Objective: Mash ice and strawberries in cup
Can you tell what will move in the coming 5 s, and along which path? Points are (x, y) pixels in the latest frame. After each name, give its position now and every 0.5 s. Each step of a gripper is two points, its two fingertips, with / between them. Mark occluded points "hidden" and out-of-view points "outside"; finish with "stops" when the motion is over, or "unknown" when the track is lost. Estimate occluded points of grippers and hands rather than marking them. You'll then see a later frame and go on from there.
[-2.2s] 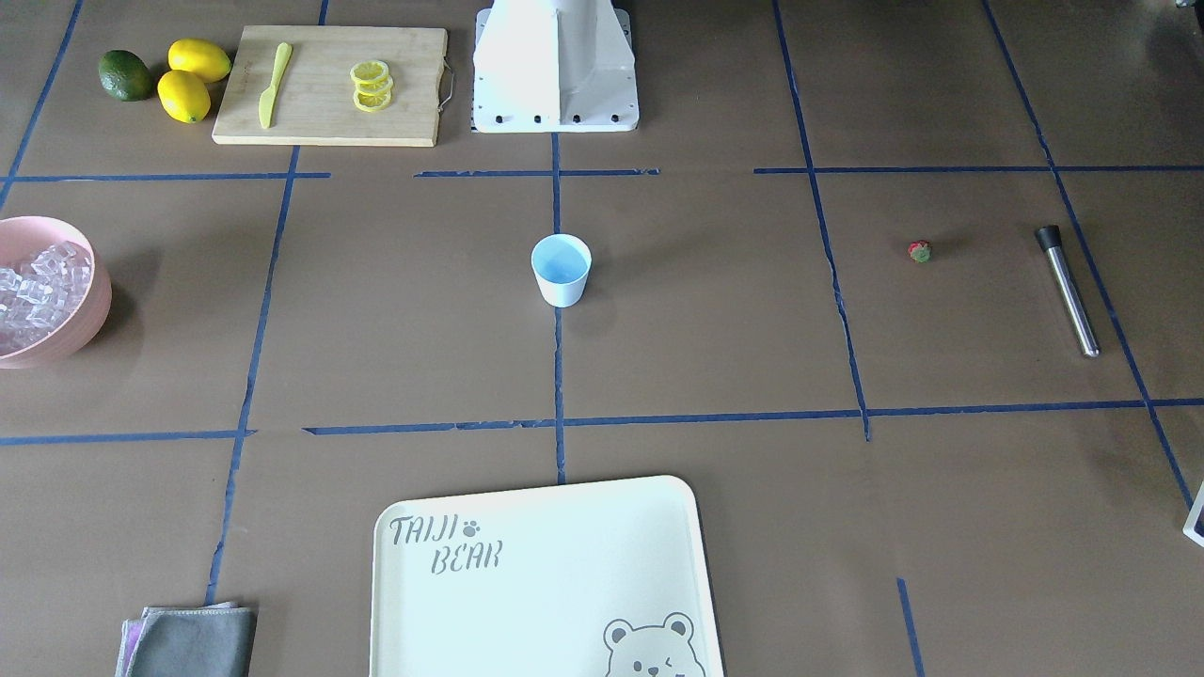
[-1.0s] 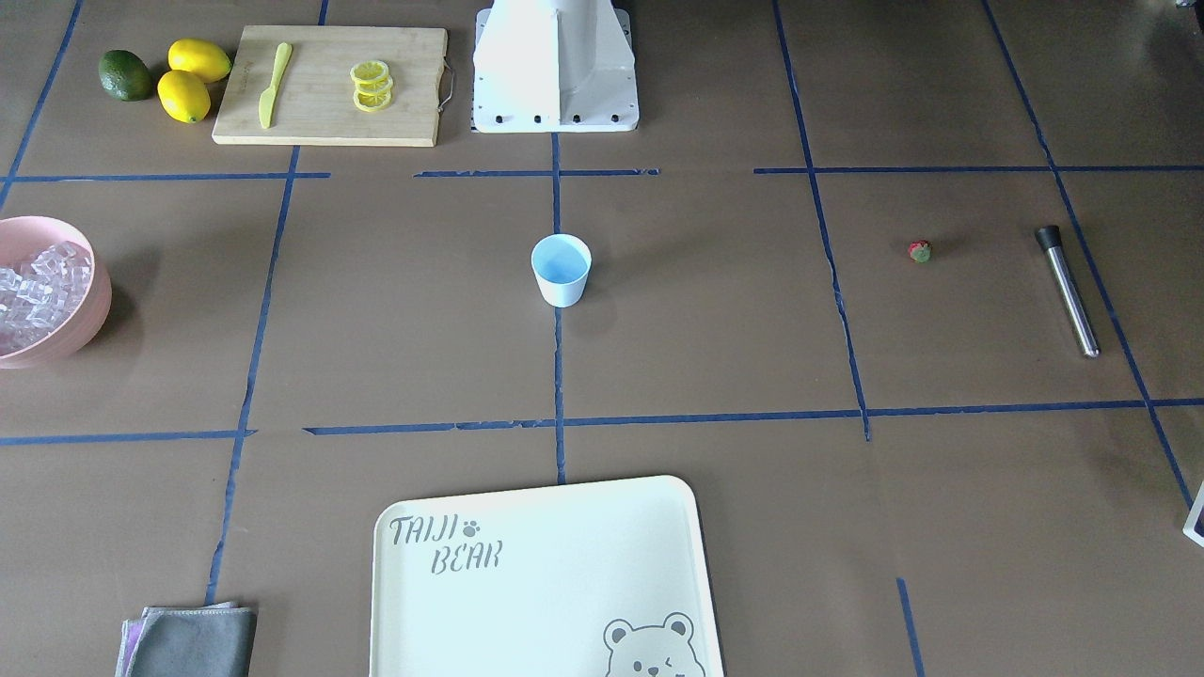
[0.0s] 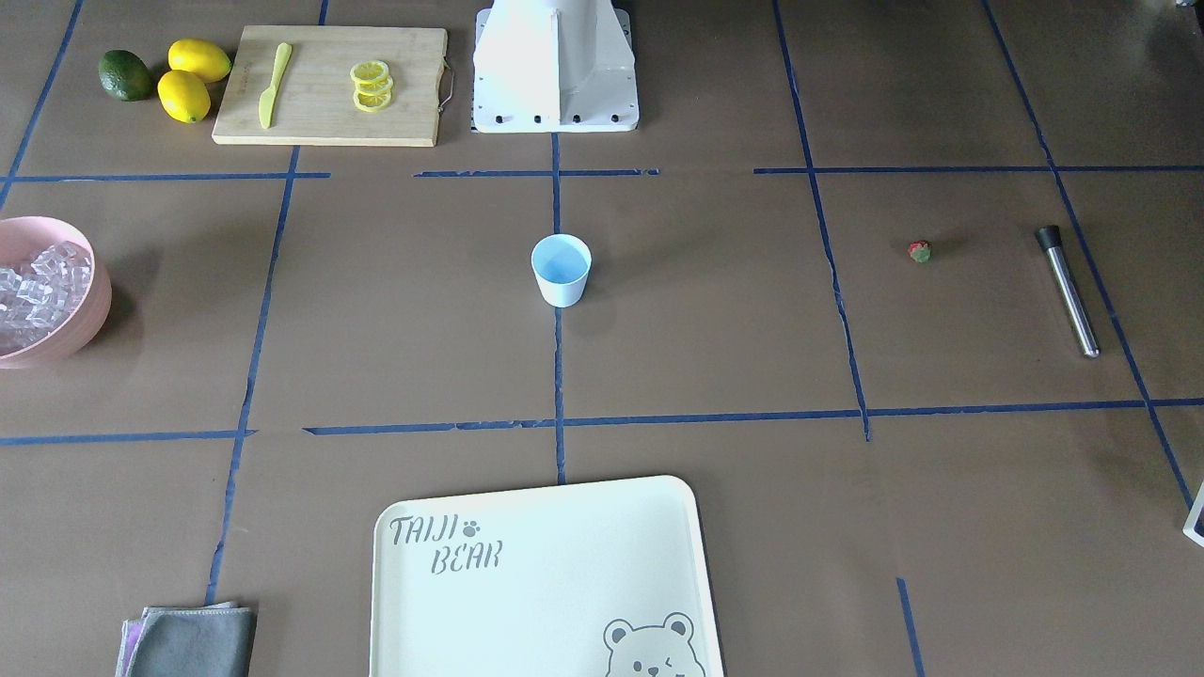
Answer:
robot's right gripper: outside outside outside outside (1, 309)/outside (6, 310)/outside (10, 310)/outside (1, 311)/outside outside outside (283, 304)/(261, 306)

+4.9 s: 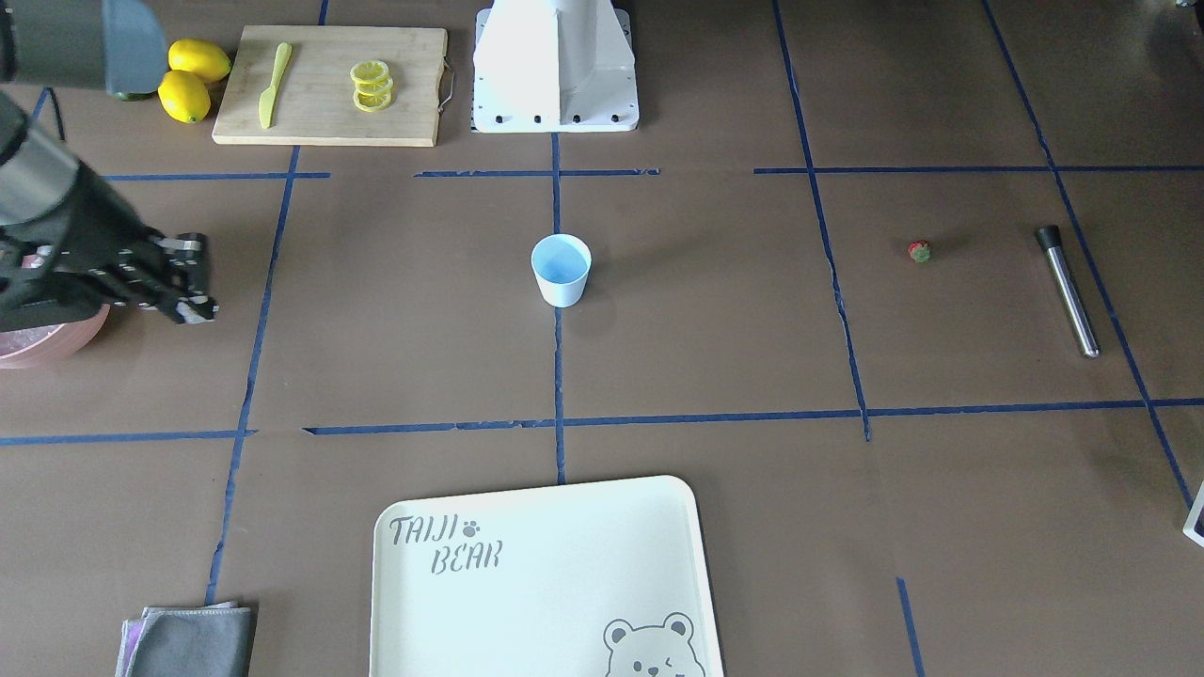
clear ice cube: (192, 312) (424, 268) (523, 251) (546, 246) (552, 259) (559, 282) hidden hidden hidden hidden hidden
robot's right gripper: (212, 313)/(189, 316) (440, 273)/(420, 273) (545, 259)/(526, 258) (560, 254)/(541, 254) (562, 254)/(543, 254) (572, 253)/(540, 253) (591, 247)/(521, 245) (593, 245)/(521, 245) (533, 257)/(458, 256) (334, 241)/(251, 245) (105, 224)/(9, 230)

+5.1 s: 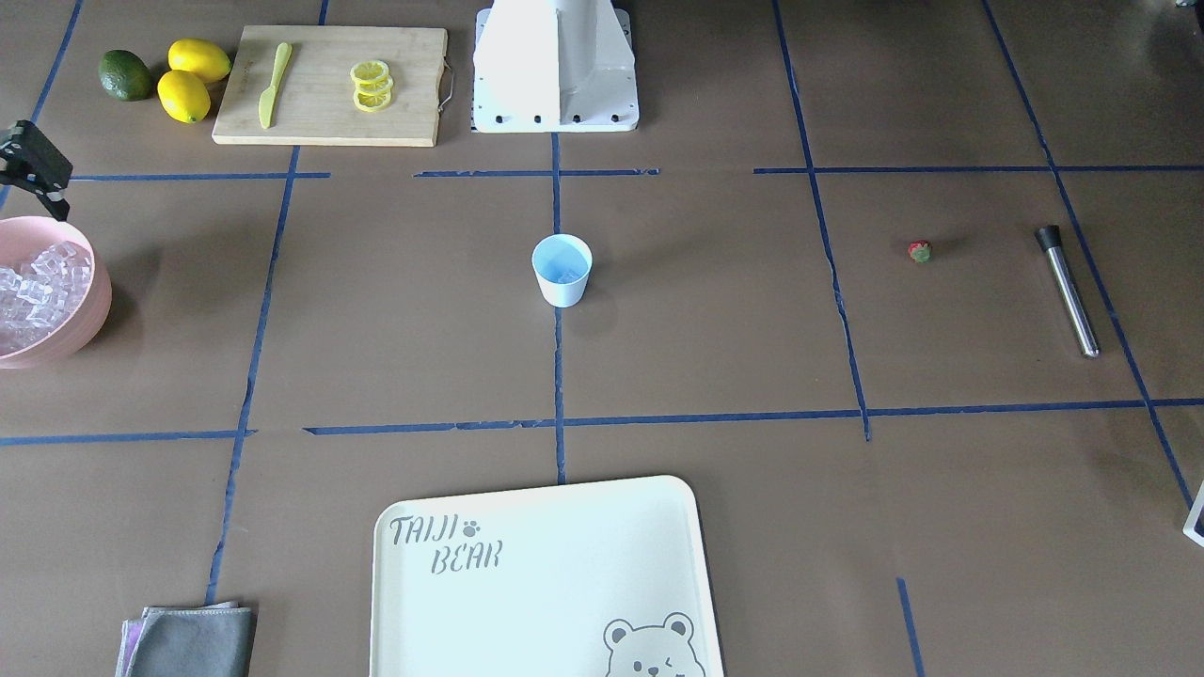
clear ice cube: (8, 282) (8, 282) (8, 282) (8, 282) (8, 282) (8, 282) (6, 283) (5, 276) (3, 263) (1, 250) (111, 243)
robot's right gripper: (62, 215)/outside (6, 213)/outside (0, 242)/outside (1, 259)/outside (22, 264)/outside (27, 267)/outside (26, 273)/outside (20, 275)/outside (10, 272)/outside outside (128, 245)/(104, 248)

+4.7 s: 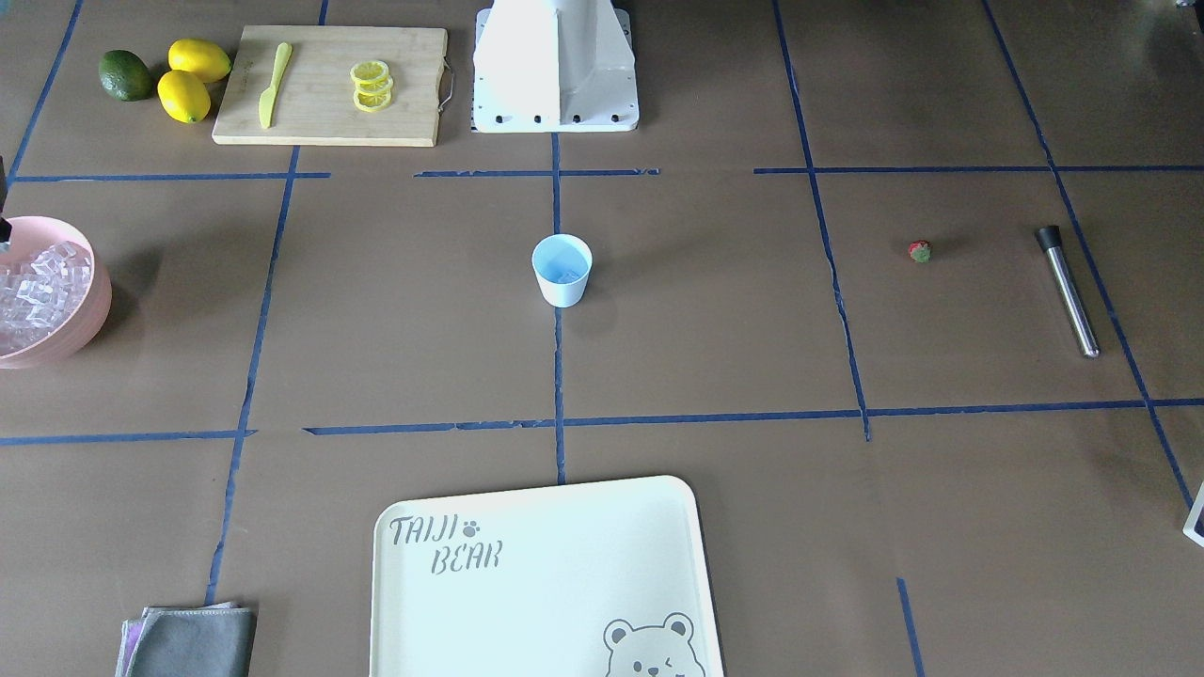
clear ice cube: (0, 244) (206, 242) (411, 240) (535, 243) (559, 253) (560, 266) (560, 279) stops
robot's right gripper: (13, 236)/outside (270, 245)/(247, 246) (477, 236)/(457, 235) (554, 254)/(535, 253) (571, 249)/(553, 248) (573, 248)/(553, 247) (593, 243)/(534, 240) (568, 237)/(495, 235) (410, 212)/(330, 215) (198, 204)/(113, 207) (64, 237)/outside

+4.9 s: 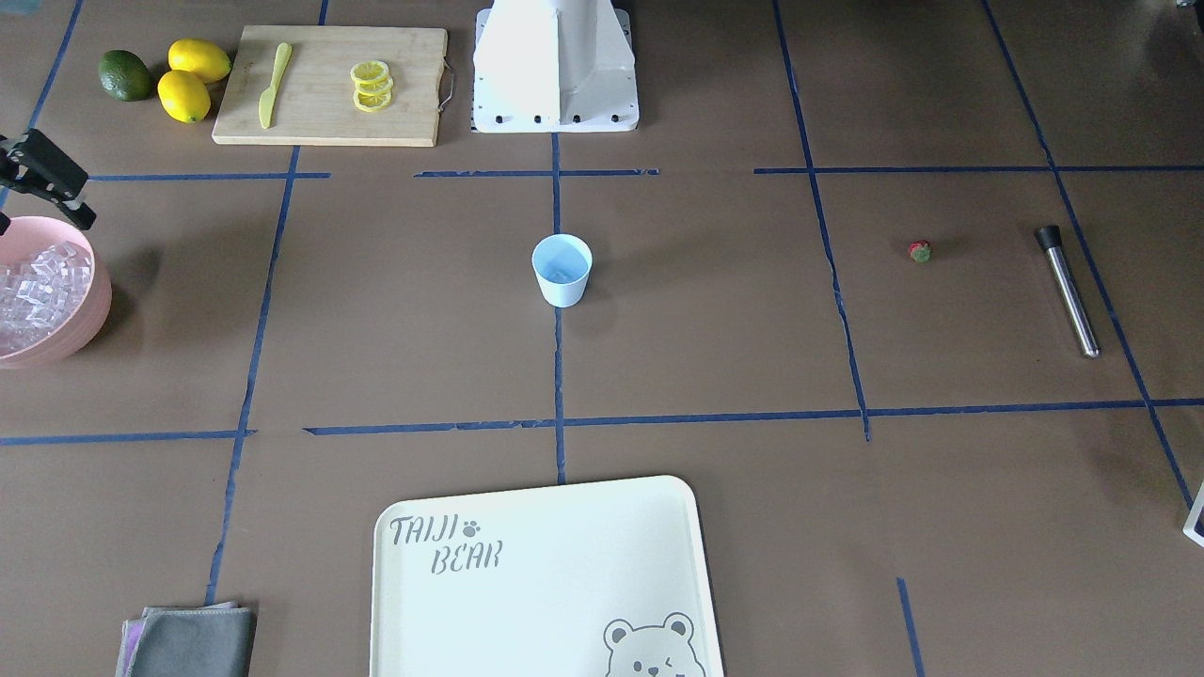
clear ice cube: (32, 292) (32, 292) (32, 292) (32, 292) (31, 293) (30, 294) (28, 295) (21, 291) (12, 286) (119, 279) (287, 271)
robot's right gripper: (88, 226)/(9, 231) (35, 264)/outside (53, 280)/outside (68, 283)/outside (60, 288)/outside (49, 294)/(6, 290) (54, 296)/(12, 291) (53, 295)/(19, 292) (42, 288)/(25, 287) (40, 268)/(20, 268) (233, 274)/(213, 277)

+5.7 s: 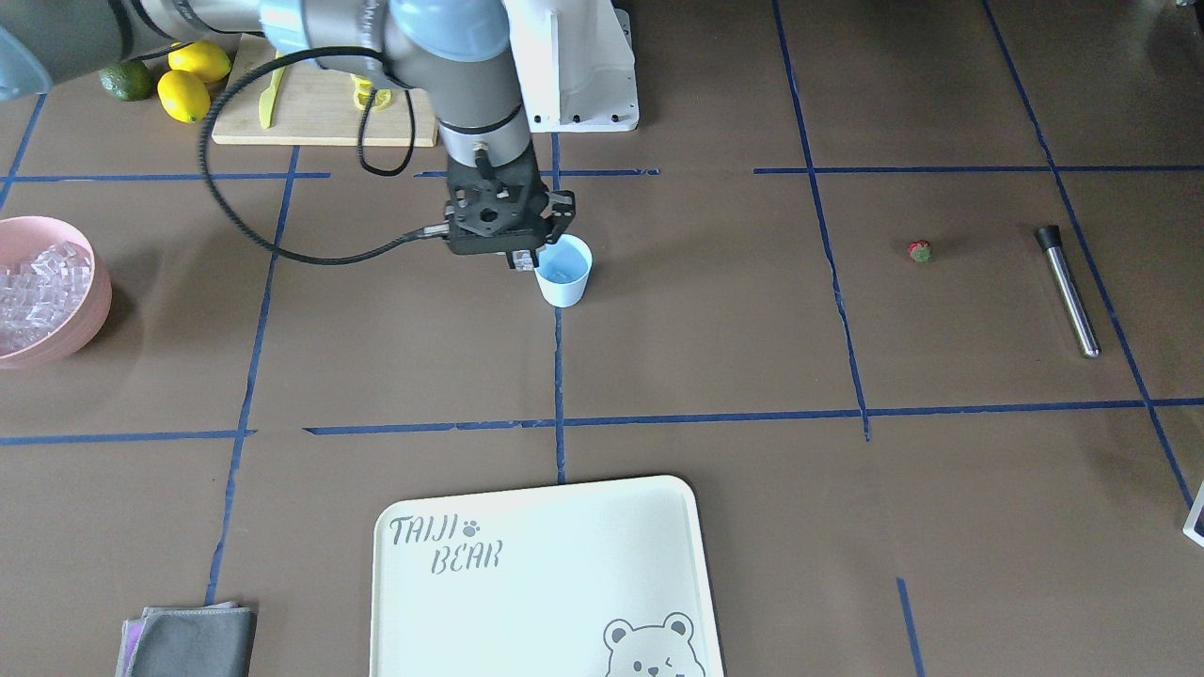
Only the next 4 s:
clear ice cube: (523, 259) (570, 254) (570, 259) (564, 264) stops
robot's left gripper: outside outside outside outside outside outside outside/(1183, 165) (1120, 208)/(1059, 200) (1011, 241)/(952, 239)
robot's right gripper: (531, 266)/(514, 267) (583, 262)/(567, 262) (576, 261)/(559, 261) (571, 263)/(554, 263) (591, 258)/(535, 258) (591, 253)/(518, 252) (487, 270)/(404, 274) (237, 307)/(135, 323) outside

